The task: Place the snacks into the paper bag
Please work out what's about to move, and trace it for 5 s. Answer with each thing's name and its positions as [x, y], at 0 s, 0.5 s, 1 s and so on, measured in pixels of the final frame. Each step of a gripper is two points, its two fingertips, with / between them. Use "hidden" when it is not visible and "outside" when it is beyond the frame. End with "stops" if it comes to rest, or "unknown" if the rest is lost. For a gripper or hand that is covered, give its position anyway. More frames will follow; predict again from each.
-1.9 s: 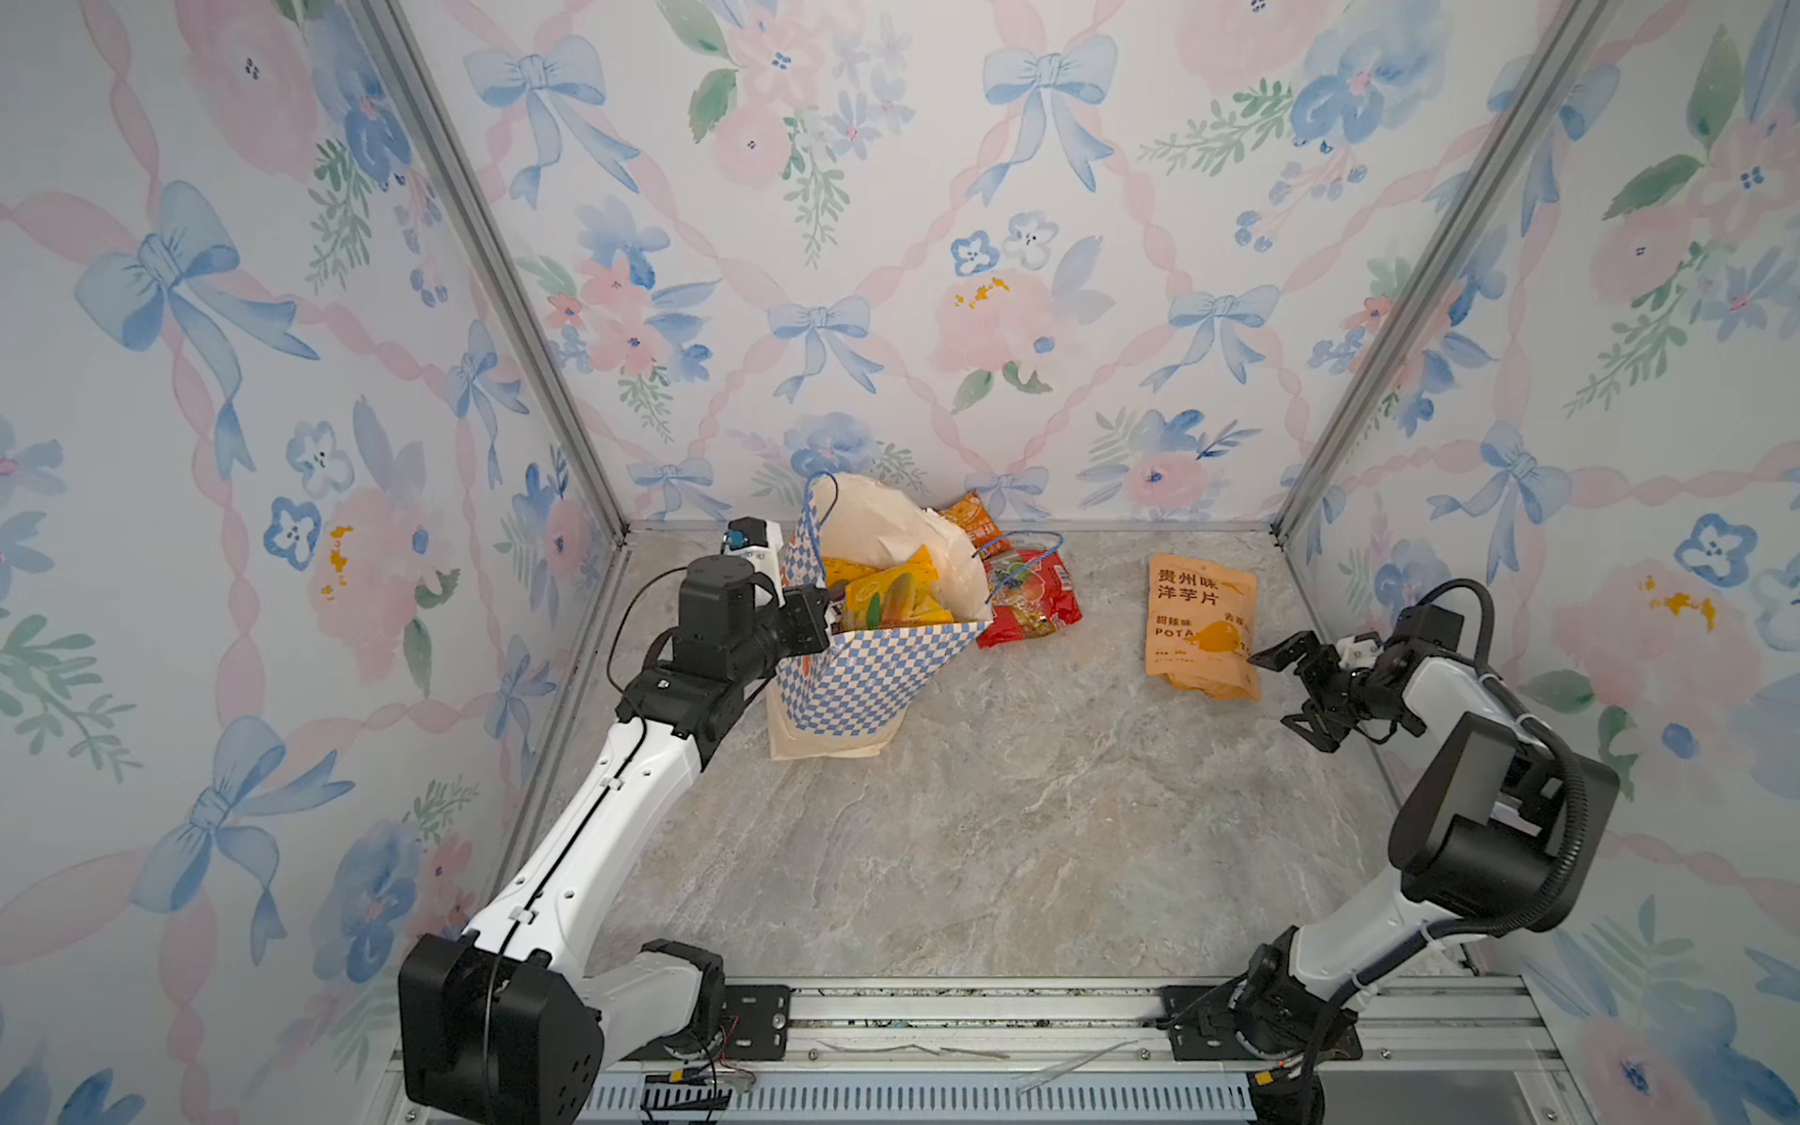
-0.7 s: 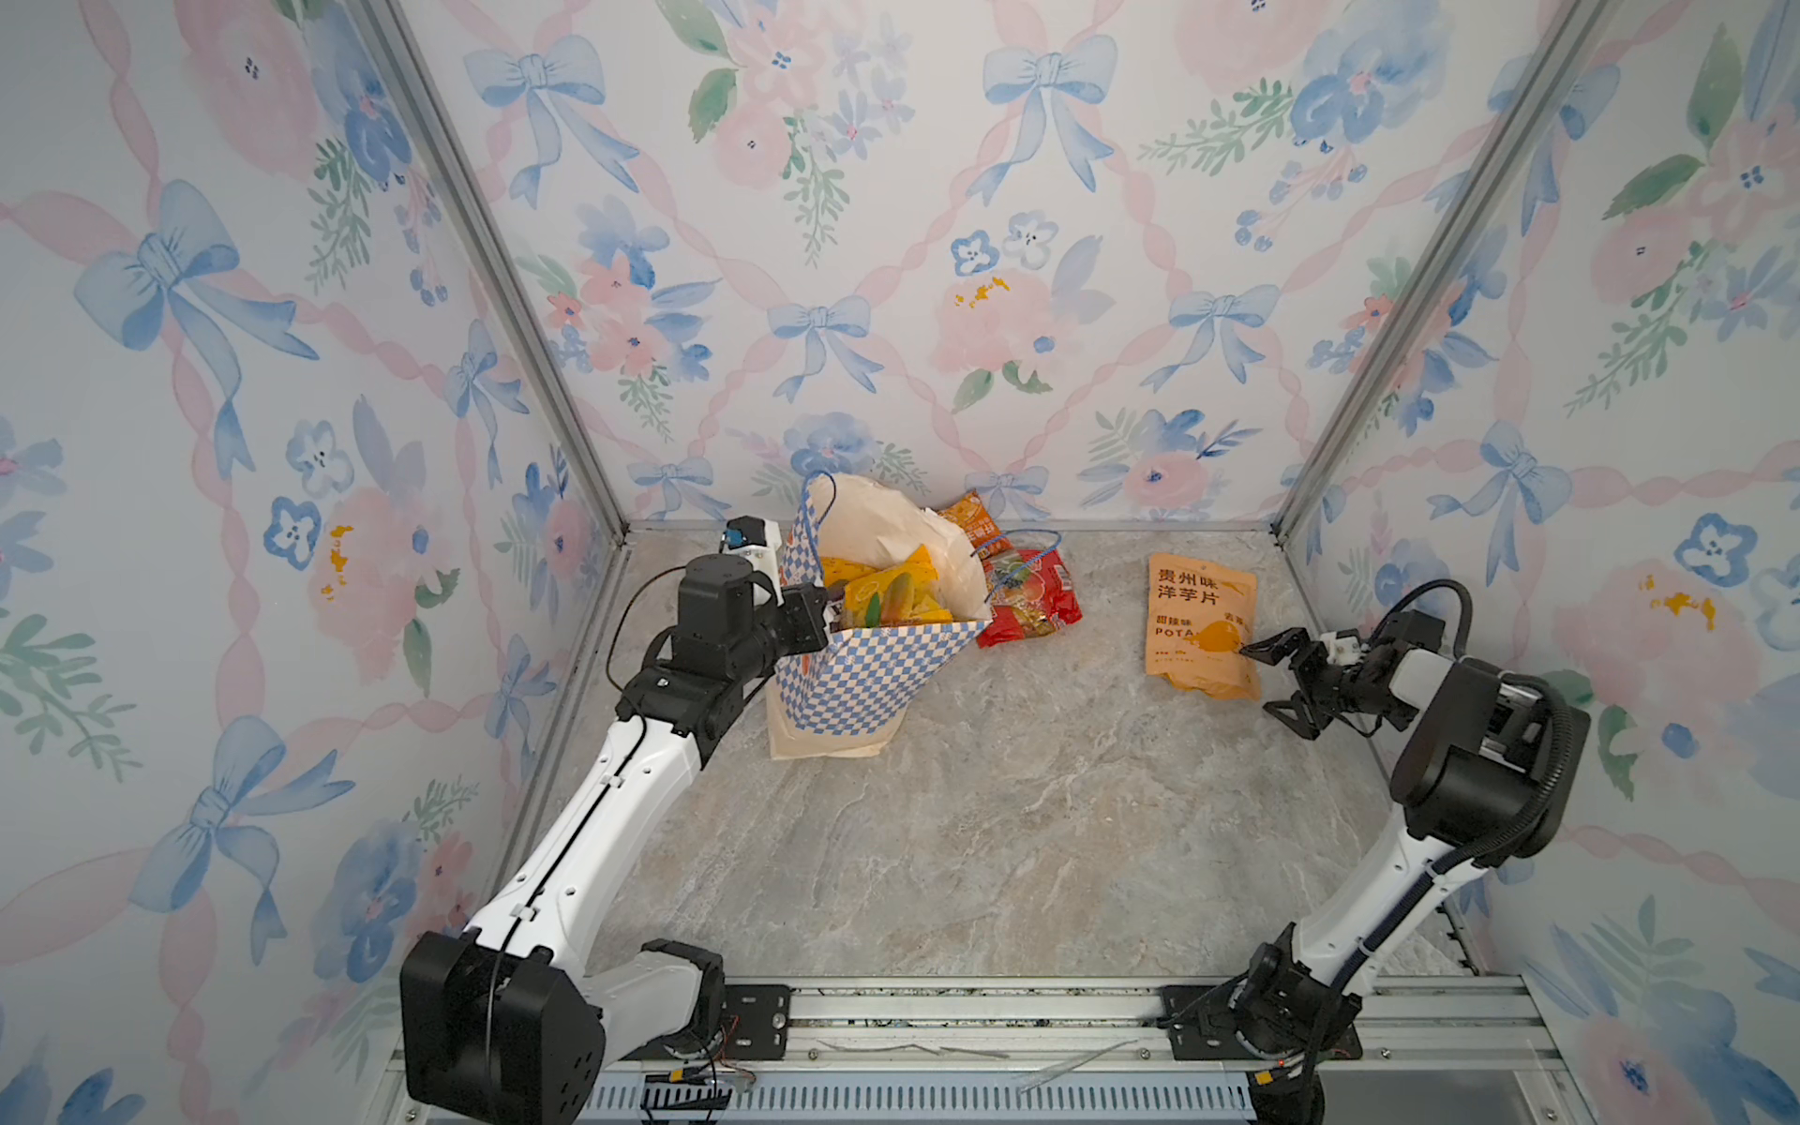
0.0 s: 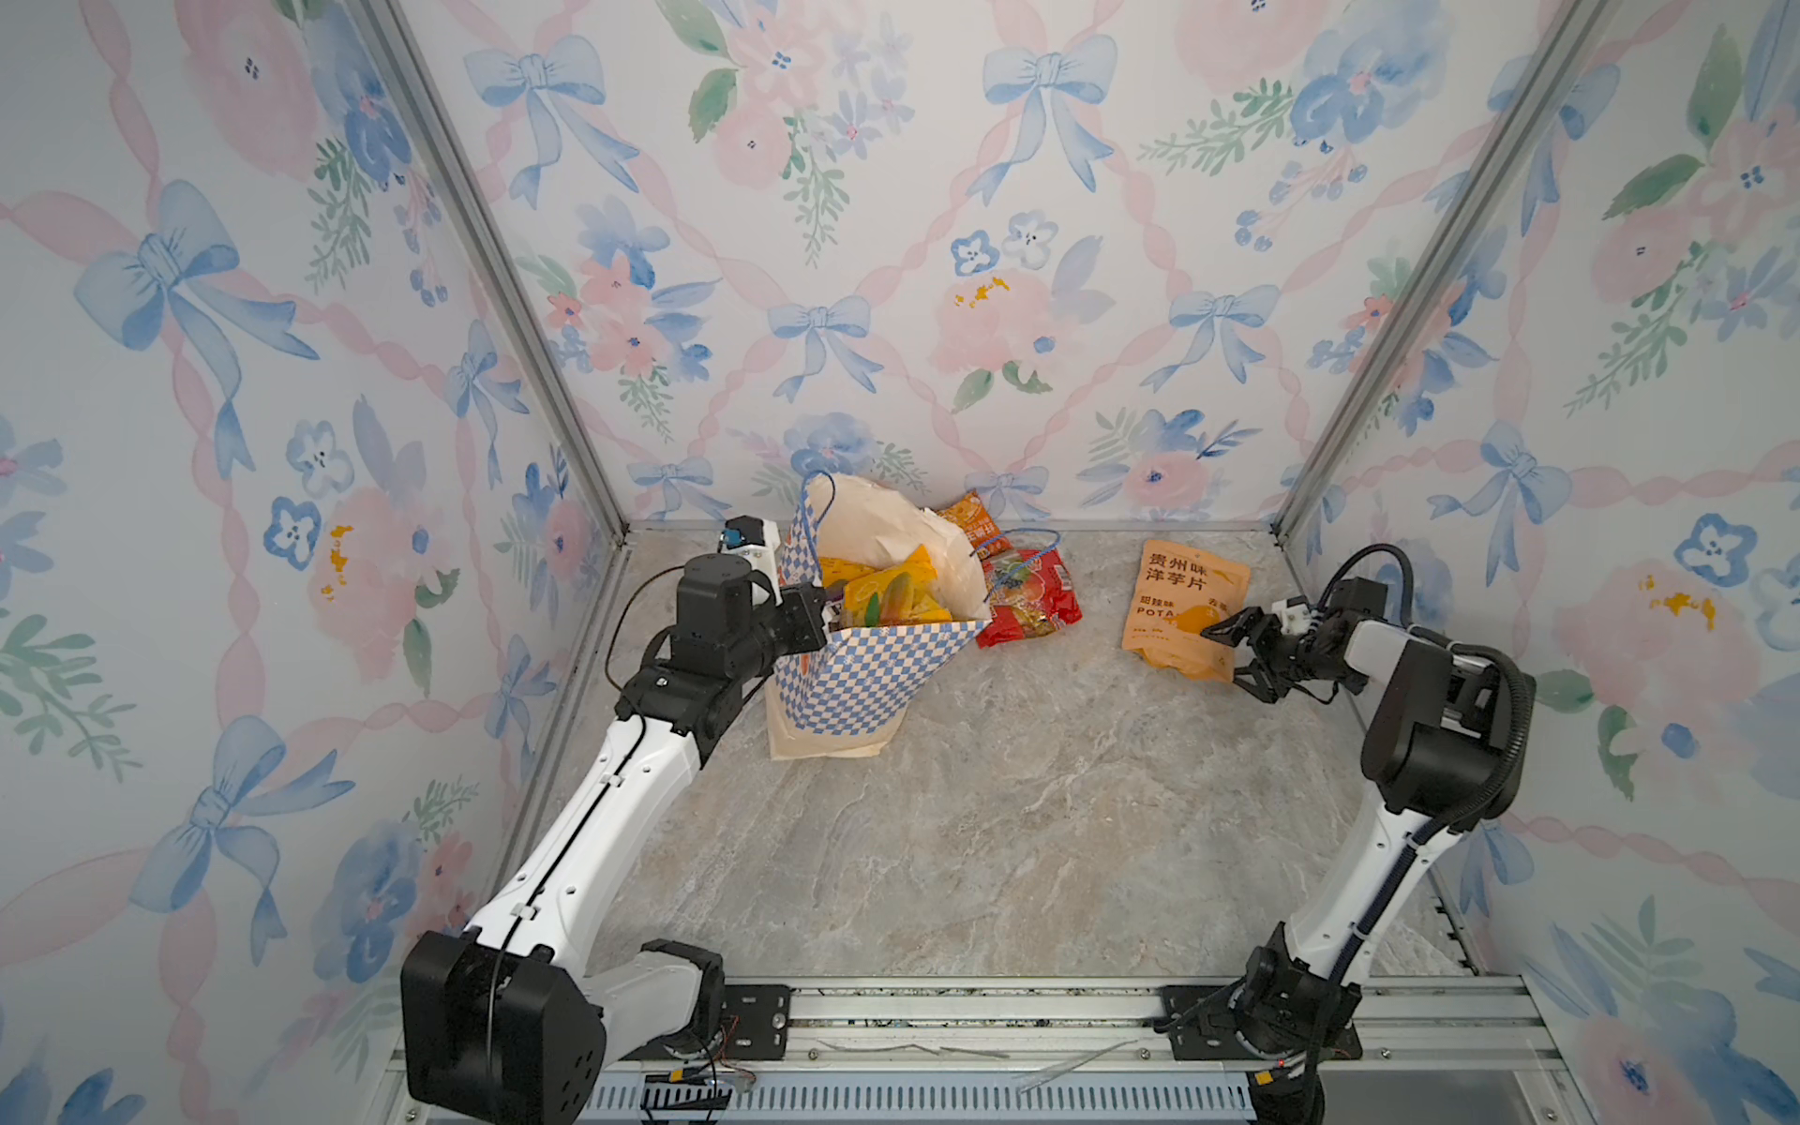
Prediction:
right gripper: [1201, 633]/[1232, 678] [1205, 649]/[1218, 670] [1207, 660]/[1210, 668] [1210, 652]/[1218, 669] [1209, 620]/[1228, 654] [1180, 597]/[1197, 622] [1129, 619]/[1149, 642] [1084, 645]/[1112, 675] [1059, 645]/[1086, 670] stops

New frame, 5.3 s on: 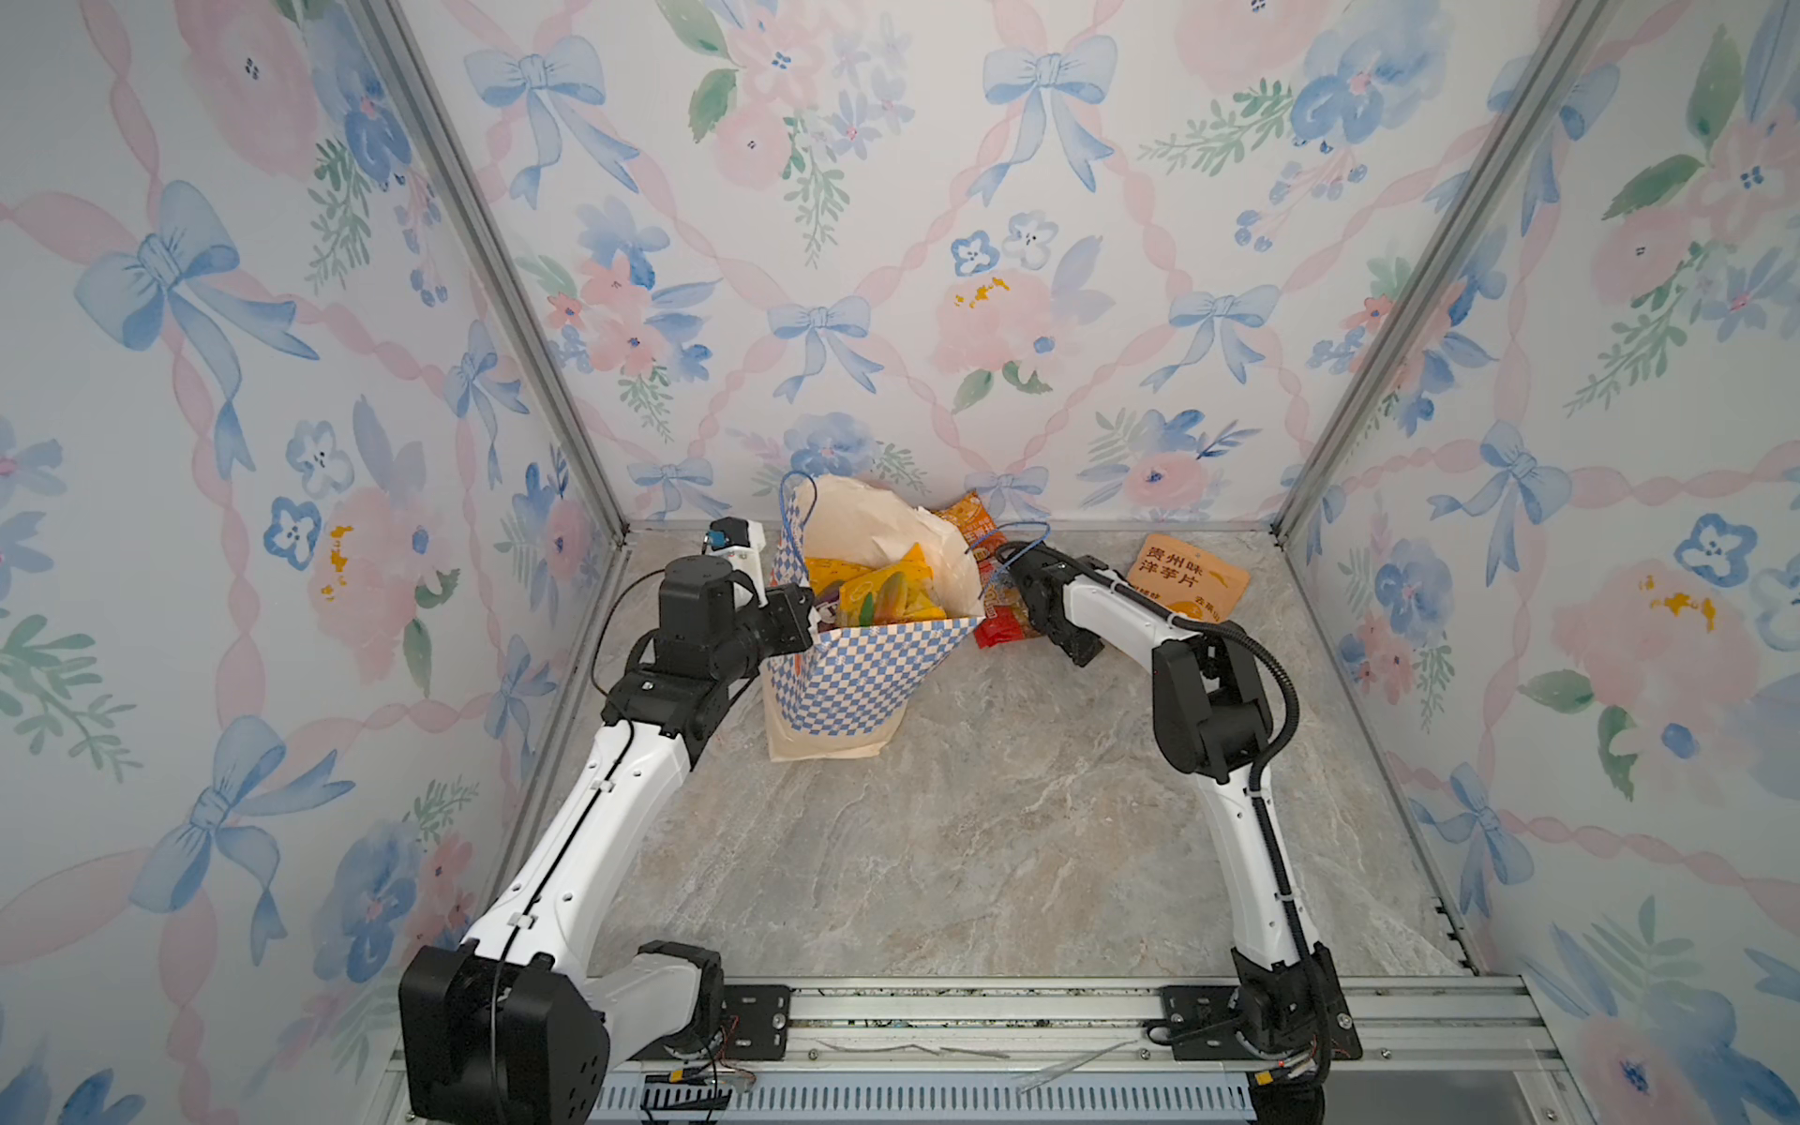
tan potato chip pouch: [1176, 602] [1176, 602] [1178, 602] [1183, 602] [1200, 601] [1203, 613] [1192, 613] [1162, 548] [1124, 457] [1053, 448] [974, 460]
right gripper: [1063, 644]/[1083, 667] [1066, 644]/[1080, 664] [1077, 652]/[1094, 667] [1082, 655]/[1101, 667] [1092, 660]/[1110, 668] [1110, 650]/[1133, 651] [1139, 613]/[1163, 610] [1139, 552]/[1151, 555] [1125, 479]/[1129, 486] [1059, 466]/[1061, 474] [980, 468]/[981, 476]

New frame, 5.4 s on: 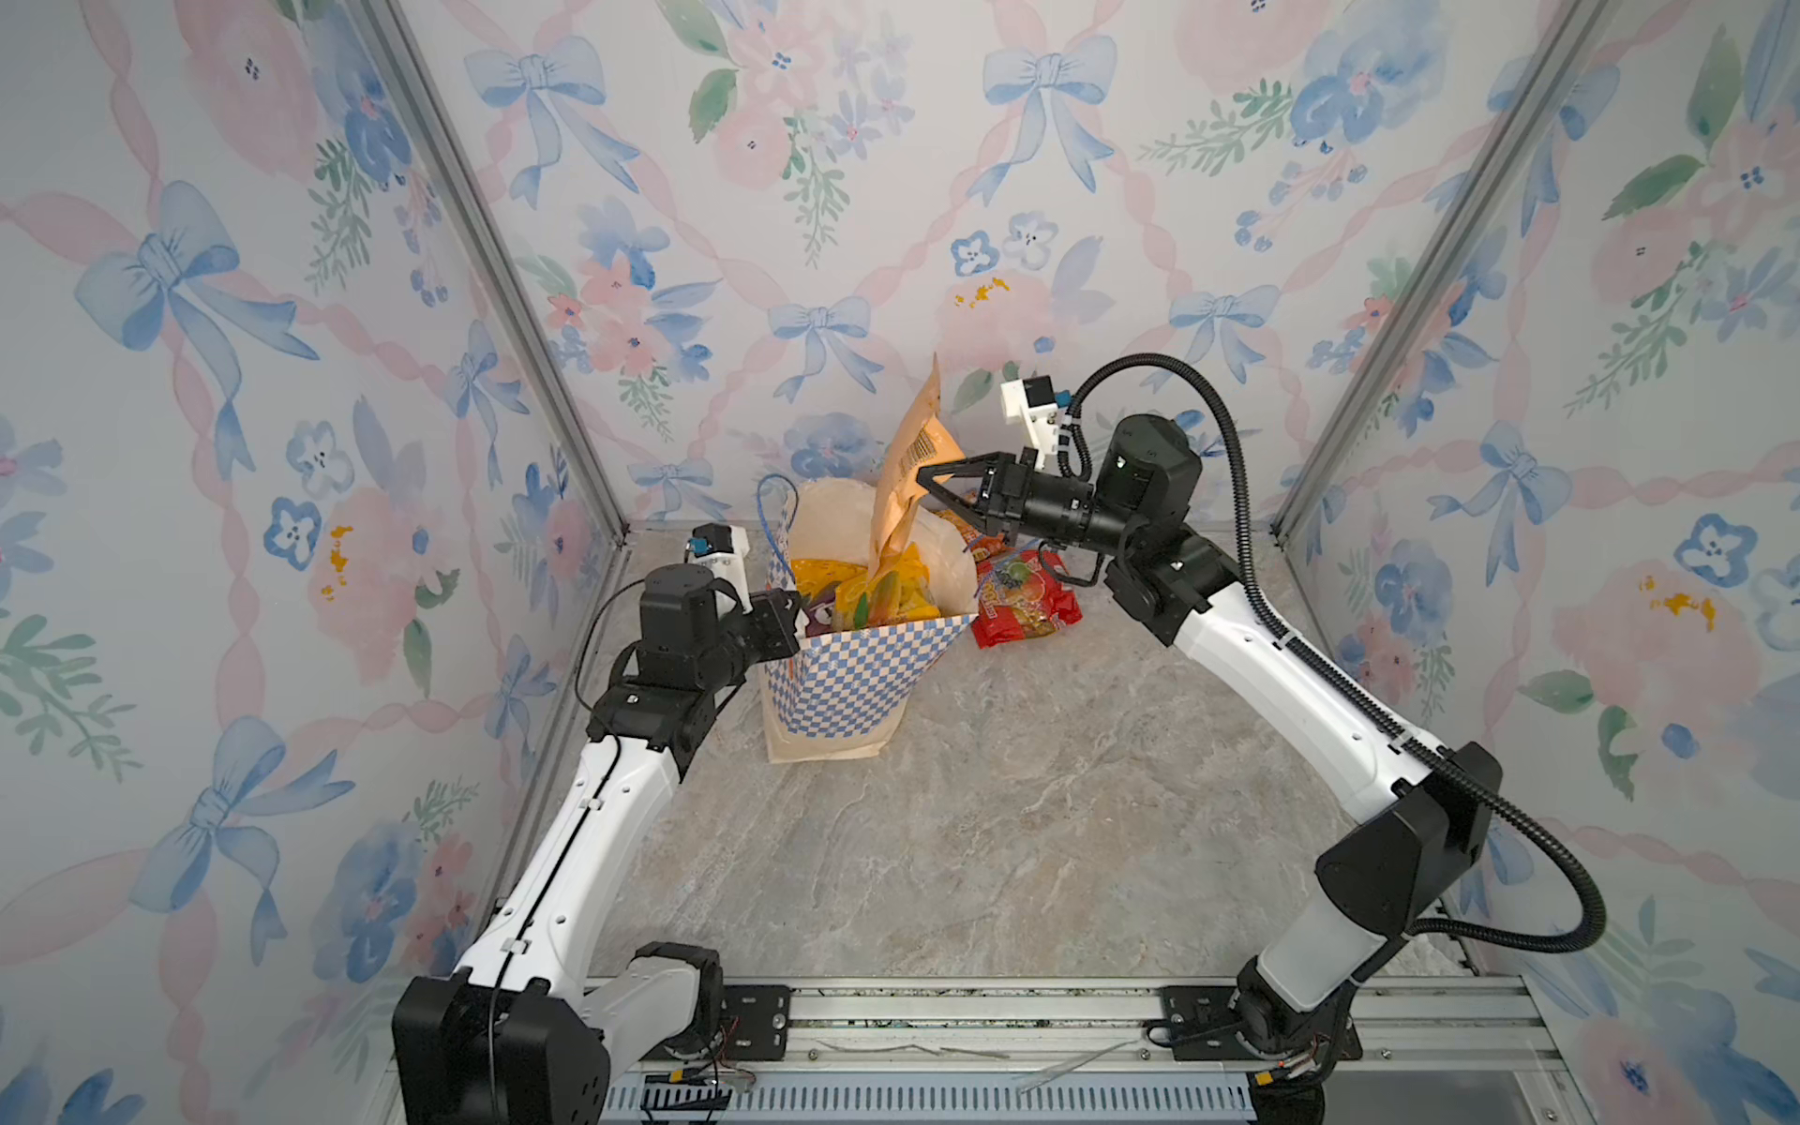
tan potato chip pouch: [911, 470] [888, 501] [866, 532] [854, 554] [849, 554] [842, 558] [841, 562] stops
right gripper: [917, 470]/[917, 478] [893, 493]/[893, 502] [868, 516]/[868, 525] [841, 541]/[841, 549] [827, 572]/[829, 581] [825, 591]/[835, 604] [827, 587]/[849, 604] [854, 592]/[875, 606] [911, 562]/[939, 579] [1070, 520]/[1106, 542] [1073, 546]/[1121, 574]

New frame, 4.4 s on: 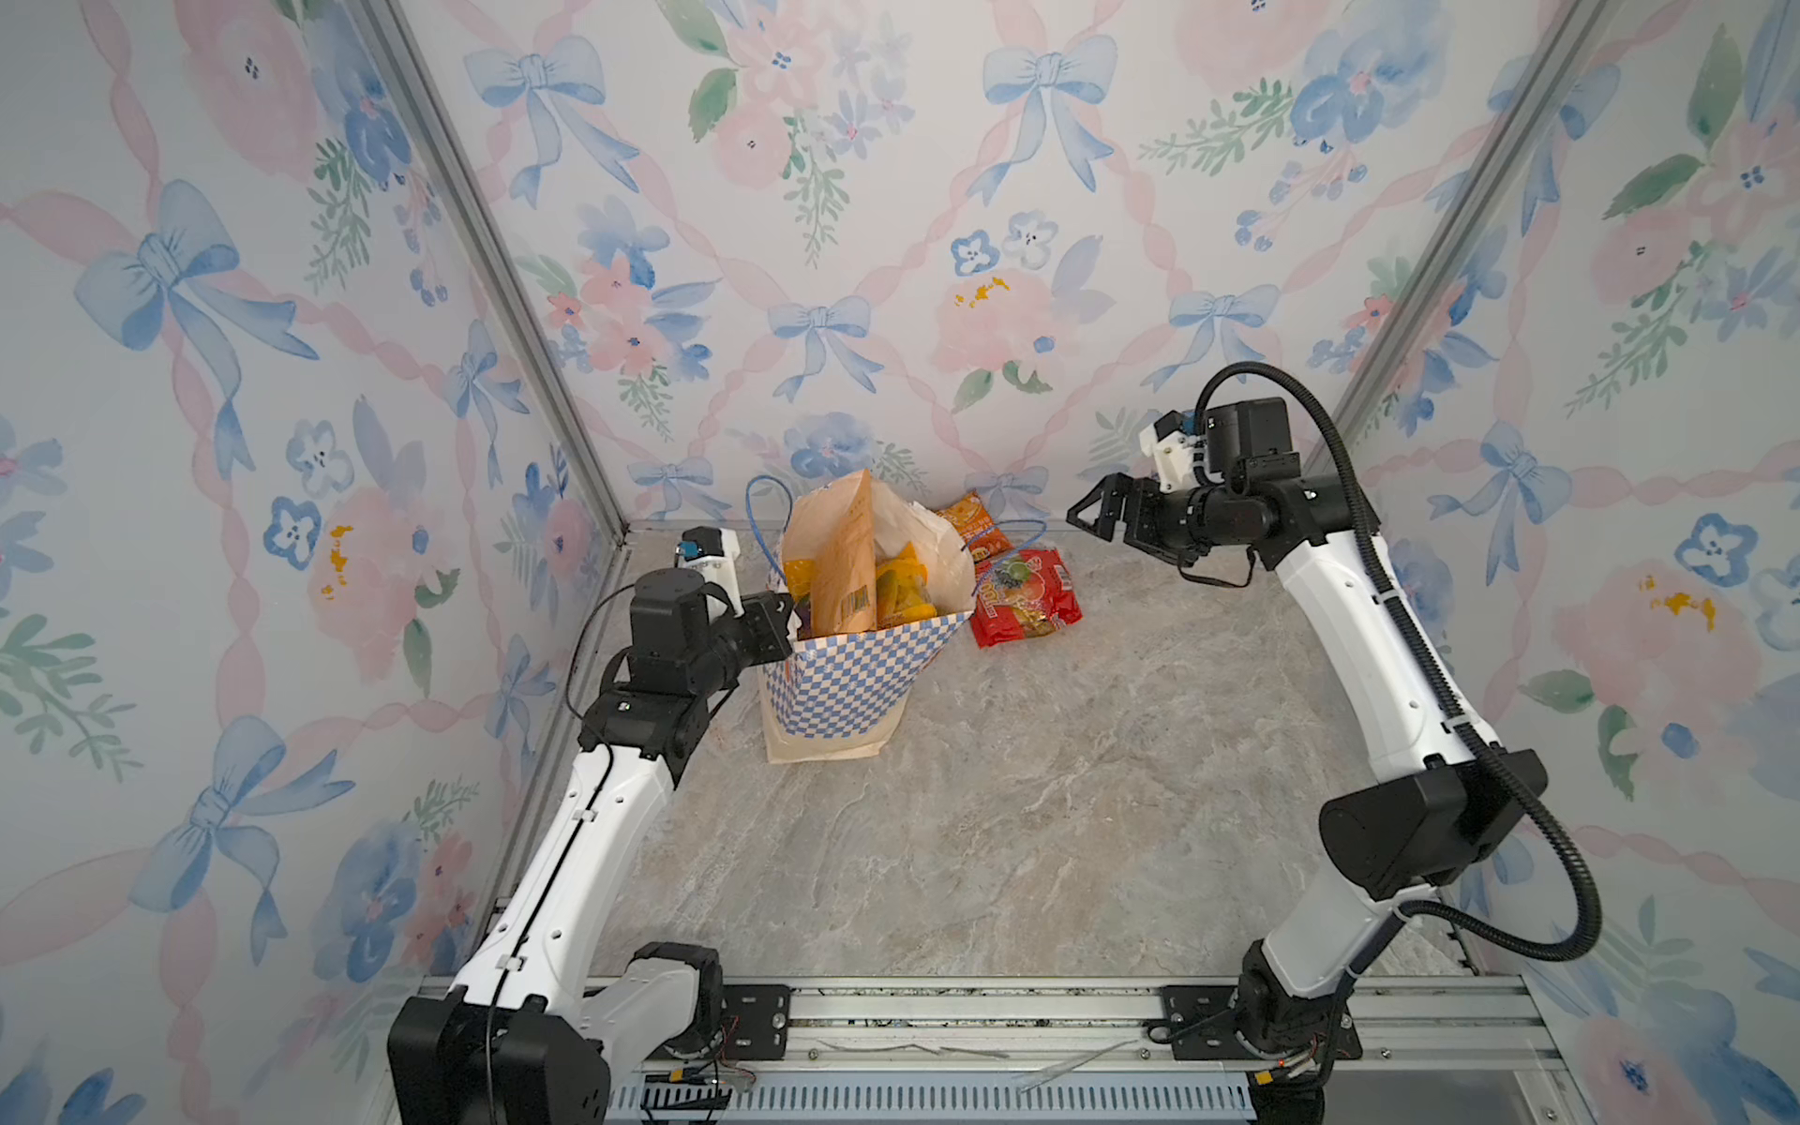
red snack packet: [1024, 596] [1023, 596] [1018, 596] [1016, 596] [1014, 596] [1012, 596] [1011, 596] [1015, 584] [1026, 539] [1031, 474] [996, 461]
left gripper: [807, 602]/[807, 613] [794, 607]/[794, 618] [761, 616]/[761, 628] [758, 618]/[758, 629] stops
right gripper: [1066, 515]/[1097, 534] [1078, 542]/[1127, 570] [1057, 562]/[1100, 589] [1053, 571]/[1090, 595] [1049, 580]/[1080, 600] [1048, 588]/[1071, 604] [1056, 592]/[1070, 603] [1058, 573]/[1067, 582] [1053, 514]/[1060, 523] [1047, 442]/[1051, 450] [1022, 419]/[1024, 427]

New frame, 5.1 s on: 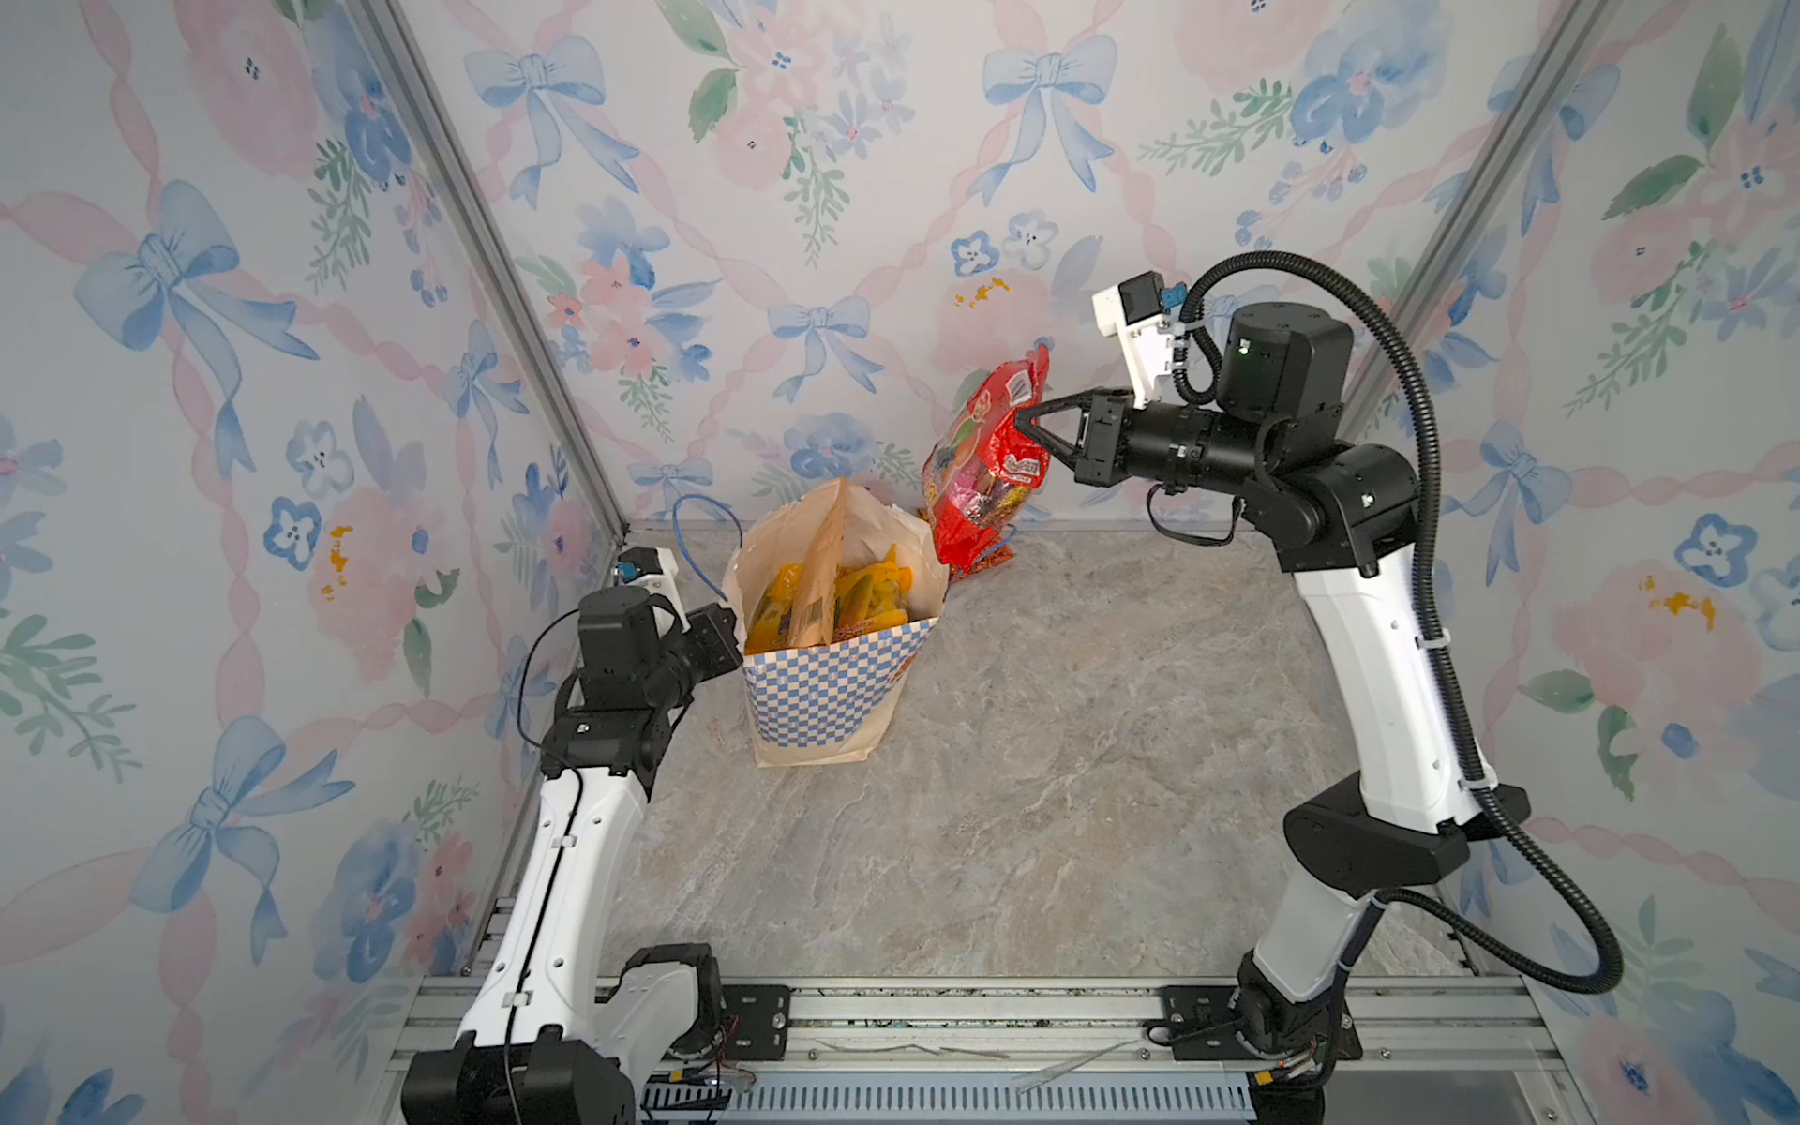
red snack packet: [987, 461] [911, 509] [877, 540] [847, 560] [833, 569] stops
right gripper: [1015, 416]/[1018, 425] [920, 467]/[922, 475] [875, 501]/[877, 509] [838, 537]/[841, 546] [816, 557]/[823, 568] [817, 553]/[853, 578] [902, 479]/[949, 513] [1004, 425]/[1044, 463] [1020, 483]/[1046, 528] [1021, 509]/[1039, 557] [1012, 515]/[1027, 562]

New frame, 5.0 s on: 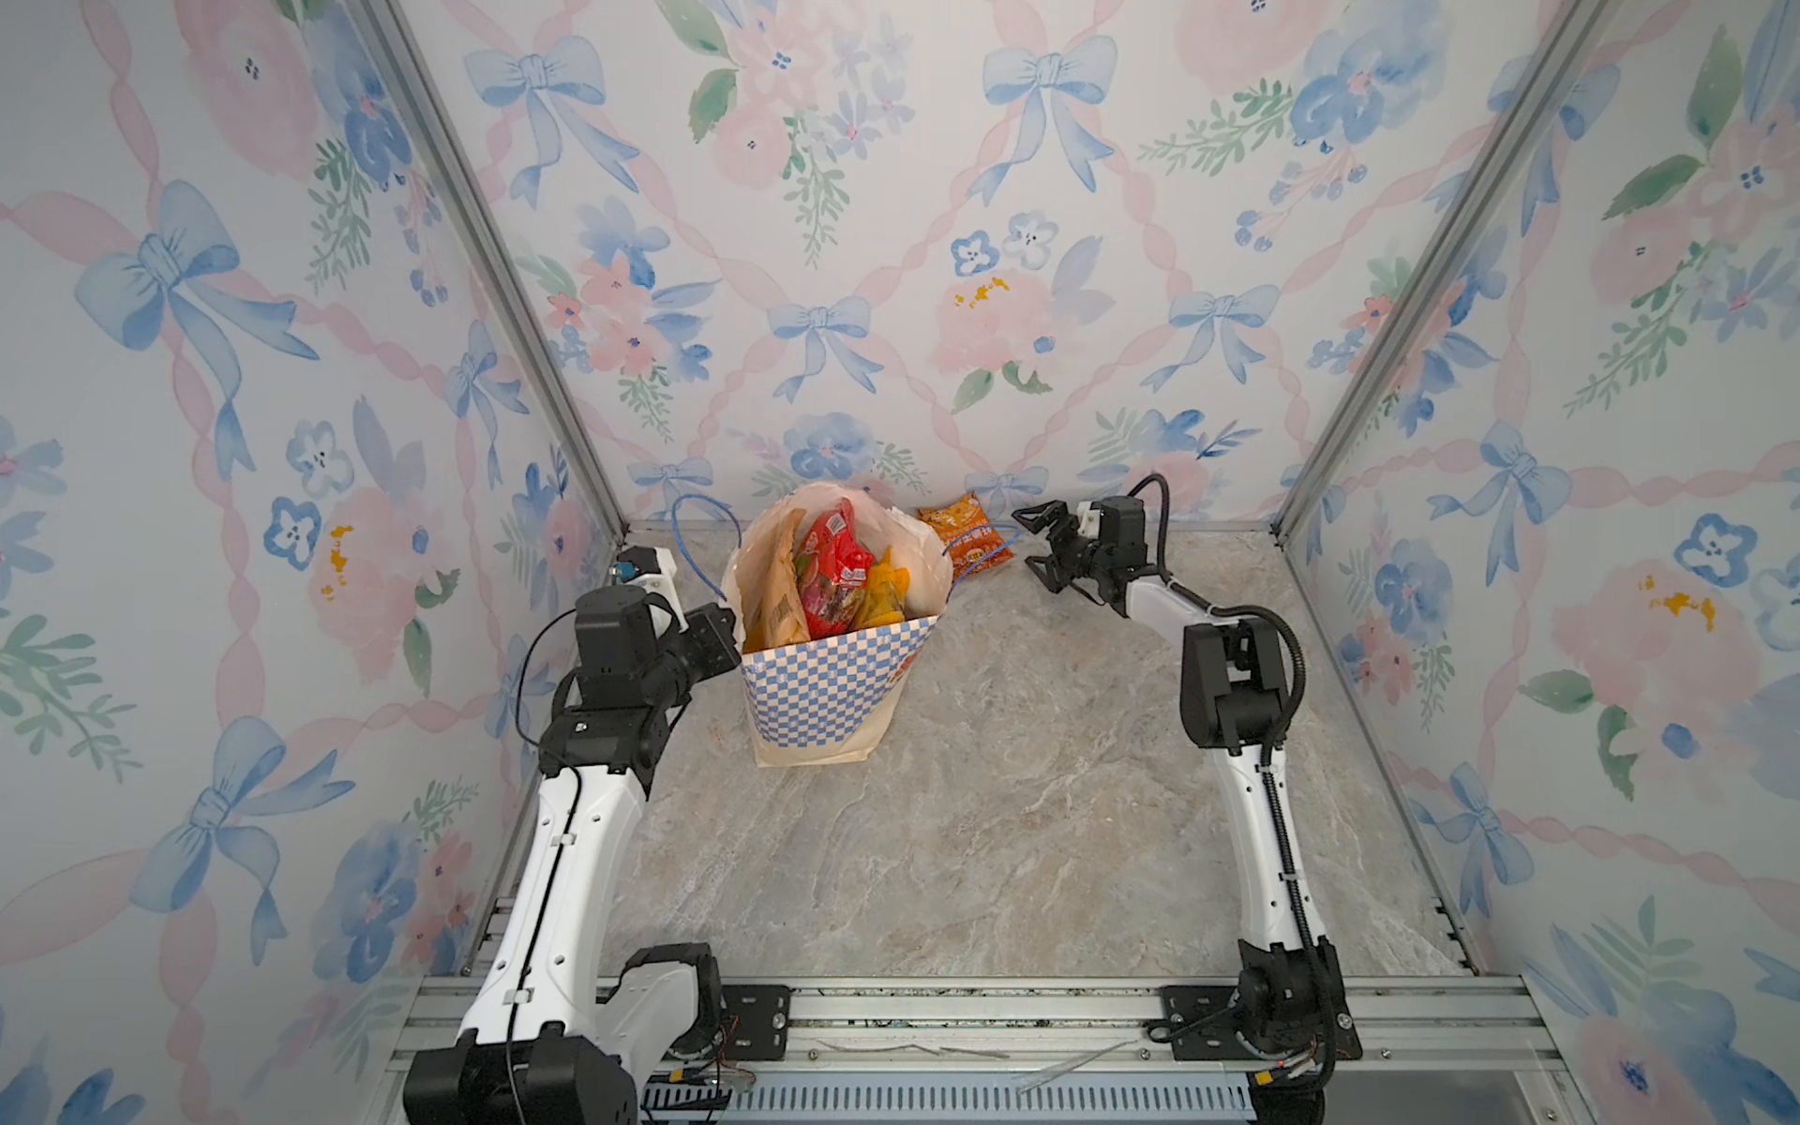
small orange snack packet: [965, 537] [965, 537] [959, 537] [953, 537] [968, 506] [978, 443] [946, 437] [913, 503] [899, 534] [879, 542] [869, 557]
right gripper: [1012, 515]/[1027, 562] [990, 520]/[1007, 565] [990, 543]/[1001, 565] [990, 546]/[993, 554] [1002, 510]/[1005, 518] [1011, 439]/[1014, 448] [978, 431]/[981, 439] [936, 491]/[939, 502] [913, 517]/[915, 529] [887, 532]/[890, 543] [869, 551]/[872, 562]

